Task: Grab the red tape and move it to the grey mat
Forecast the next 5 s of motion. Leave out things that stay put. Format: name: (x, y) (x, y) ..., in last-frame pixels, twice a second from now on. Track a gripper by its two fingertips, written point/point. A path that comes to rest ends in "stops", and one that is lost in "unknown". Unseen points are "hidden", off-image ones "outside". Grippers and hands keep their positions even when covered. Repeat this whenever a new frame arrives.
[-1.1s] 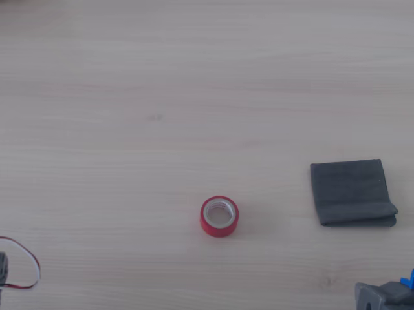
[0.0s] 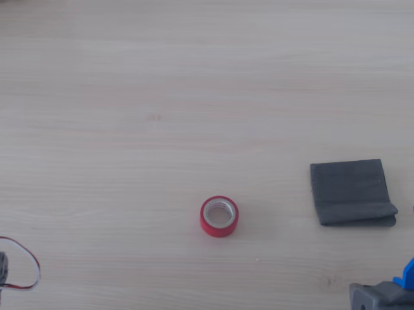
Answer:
red tape roll: (219, 216) (219, 216) (219, 216) (219, 216) (219, 216) (219, 216) (219, 216) (220, 214) (219, 210) (217, 178) (254, 135)
grey robot gripper: (353, 284)/(357, 287) (321, 248)/(325, 251) (282, 212)/(287, 214) (241, 190)/(251, 194) (222, 184)/(238, 190) (223, 195)/(244, 200) (213, 208)/(237, 211) (215, 211)/(236, 213) (219, 210)/(233, 211) (221, 179)/(231, 181) (260, 136)/(269, 139)

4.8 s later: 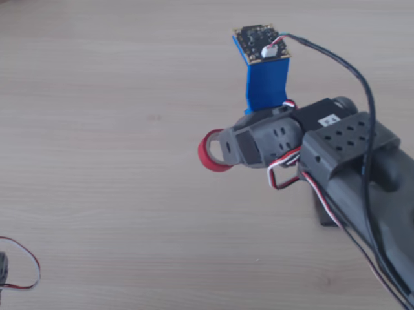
red tape roll: (219, 150) (307, 113) (384, 134) (386, 142) (374, 169) (367, 189) (364, 195) stops
grey robot gripper: (223, 151)/(233, 153) (315, 114)/(323, 118) (391, 136)/(398, 141) (392, 146)/(400, 151) (379, 173)/(387, 178) (371, 191)/(381, 198) (363, 191)/(379, 198) (361, 165)/(377, 173) (358, 161)/(367, 165) (360, 203)/(365, 205) (362, 236)/(366, 238)

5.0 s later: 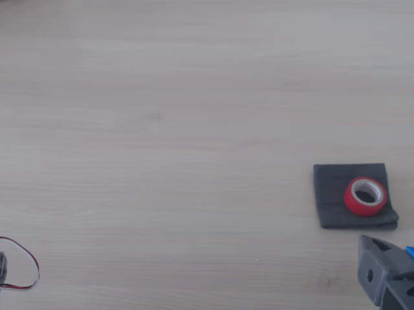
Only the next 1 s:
grey robot gripper: (362, 236)/(366, 238) (362, 258)/(366, 260) (362, 279)/(366, 281)

